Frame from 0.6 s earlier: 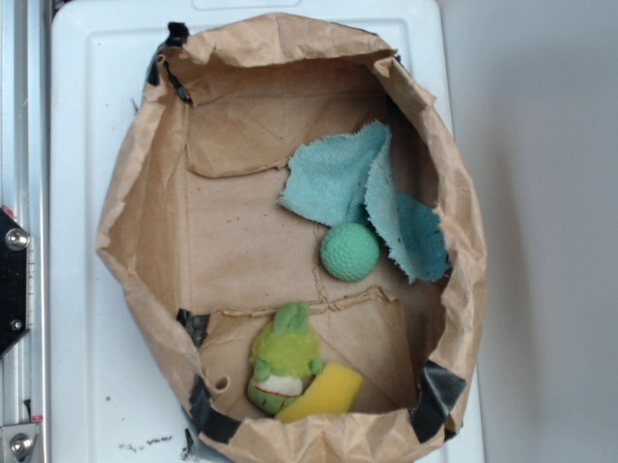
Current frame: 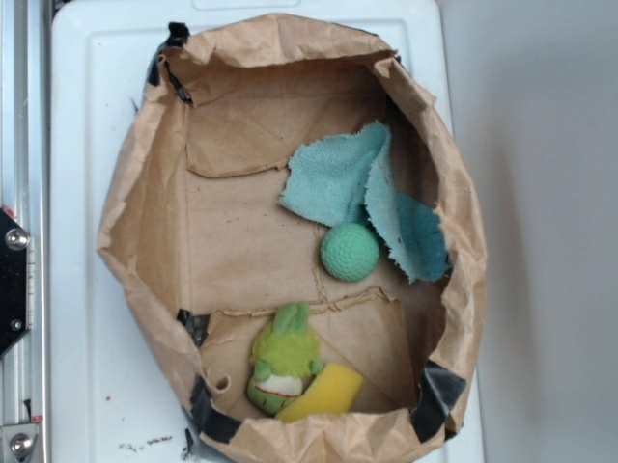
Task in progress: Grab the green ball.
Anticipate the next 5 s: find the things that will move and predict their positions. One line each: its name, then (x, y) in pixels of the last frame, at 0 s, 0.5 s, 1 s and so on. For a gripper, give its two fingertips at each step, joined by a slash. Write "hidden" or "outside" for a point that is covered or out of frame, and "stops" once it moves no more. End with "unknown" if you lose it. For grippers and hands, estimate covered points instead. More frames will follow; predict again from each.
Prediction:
green dimpled ball: (350, 252) (350, 252) (350, 252) hidden hidden hidden hidden hidden hidden hidden (270, 220)
robot's right gripper: outside (202, 171)/(246, 288) (287, 166)/(356, 246) (320, 162)/(388, 230) (344, 198)/(408, 262) (360, 222)/(407, 270) (374, 232)/(399, 258) (371, 227)/(390, 246) (354, 214)/(373, 234) (329, 200)/(344, 229) (314, 152)/(323, 187)

